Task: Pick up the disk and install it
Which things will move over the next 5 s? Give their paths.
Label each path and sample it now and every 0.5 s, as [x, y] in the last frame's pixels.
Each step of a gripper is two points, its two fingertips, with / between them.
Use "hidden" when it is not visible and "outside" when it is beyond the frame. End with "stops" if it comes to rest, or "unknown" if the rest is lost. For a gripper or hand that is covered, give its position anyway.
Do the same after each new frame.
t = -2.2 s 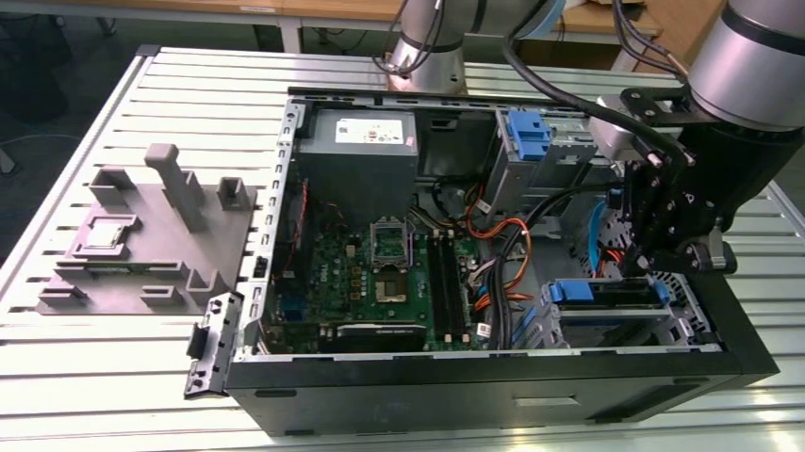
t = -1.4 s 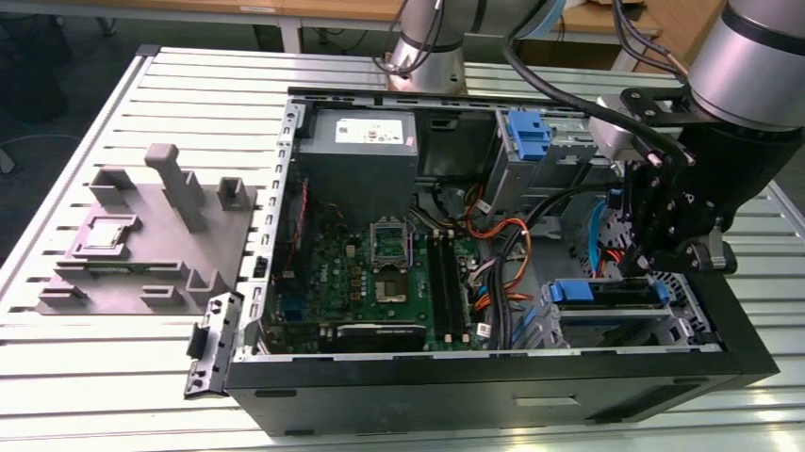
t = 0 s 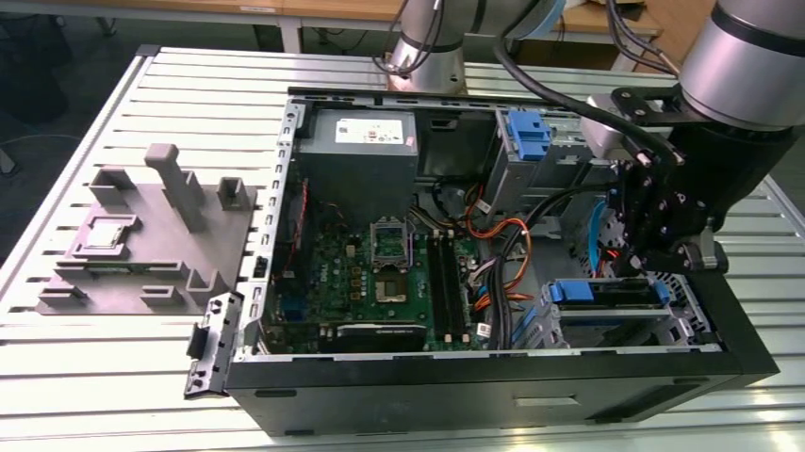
gripper: [627, 270]/[628, 271] [629, 268]/[629, 268] [634, 261]/[634, 261] [636, 254]/[636, 254] [636, 245]/[636, 246] [632, 240]/[632, 240] [630, 236]/[630, 236] [630, 235]/[630, 235] [628, 228]/[628, 228] [628, 219]/[628, 219] [627, 208]/[627, 208]

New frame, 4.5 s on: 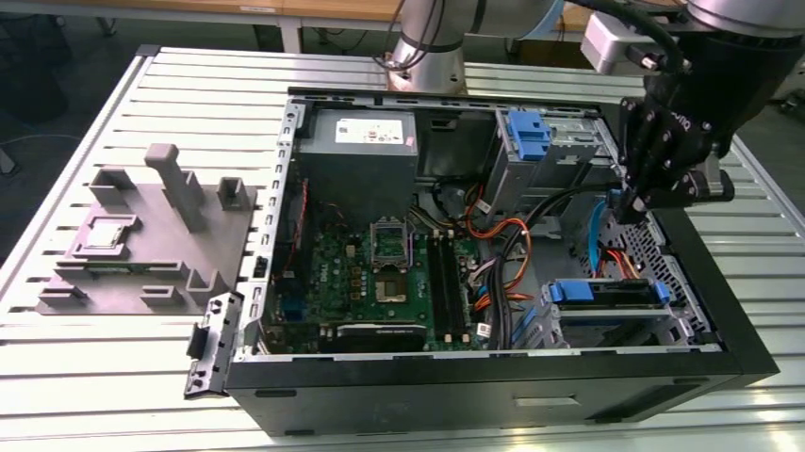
gripper: [628, 219]/[628, 219] [627, 208]/[627, 208] [623, 203]/[623, 203] [621, 201]/[621, 201] [621, 201]/[621, 201] [621, 201]/[621, 201] [622, 196]/[622, 197] [619, 191]/[619, 191] [616, 190]/[617, 190] [615, 188]/[616, 190] [611, 182]/[617, 191]

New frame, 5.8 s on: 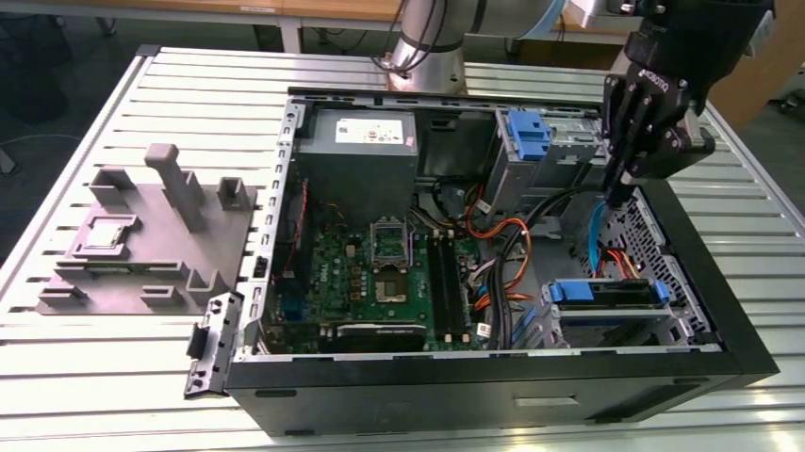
gripper: [611, 190]/[617, 199] [614, 196]/[621, 205] [615, 202]/[622, 211] [614, 208]/[619, 216] [615, 217]/[615, 217] [613, 220]/[616, 224] [612, 223]/[618, 231] [615, 230]/[618, 233] stops

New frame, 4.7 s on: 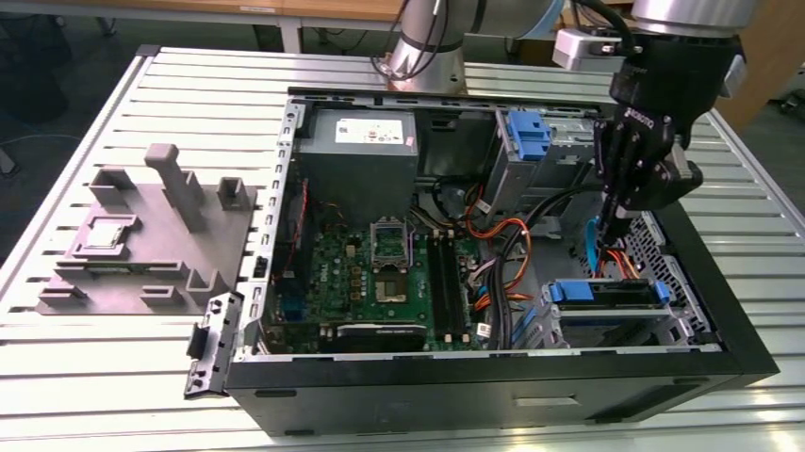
gripper: [612, 230]/[614, 234] [607, 228]/[610, 232] [607, 231]/[610, 235] [608, 232]/[610, 236] [608, 232]/[610, 236] [608, 232]/[610, 236] [609, 235]/[612, 240] [612, 242]/[615, 247] stops

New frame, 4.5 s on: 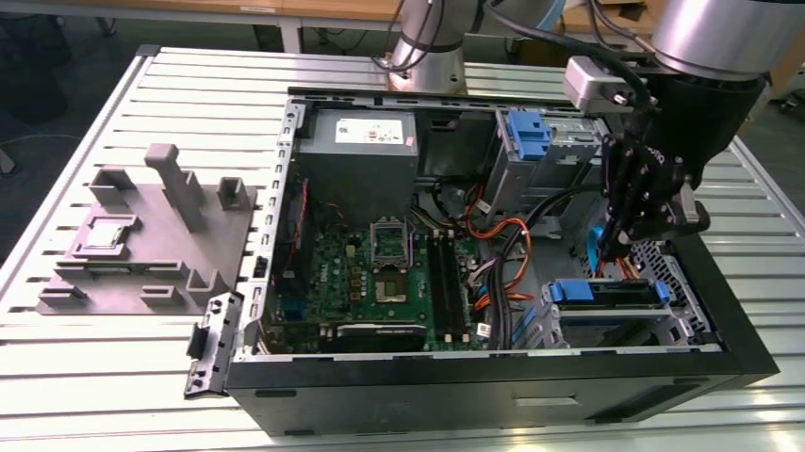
gripper: [613, 248]/[615, 252] [612, 247]/[614, 252] [611, 248]/[614, 253] [614, 254]/[616, 259] [615, 255]/[617, 260] [615, 255]/[618, 261] [615, 255]/[618, 260] [616, 258]/[619, 263] [619, 265]/[622, 271] stops

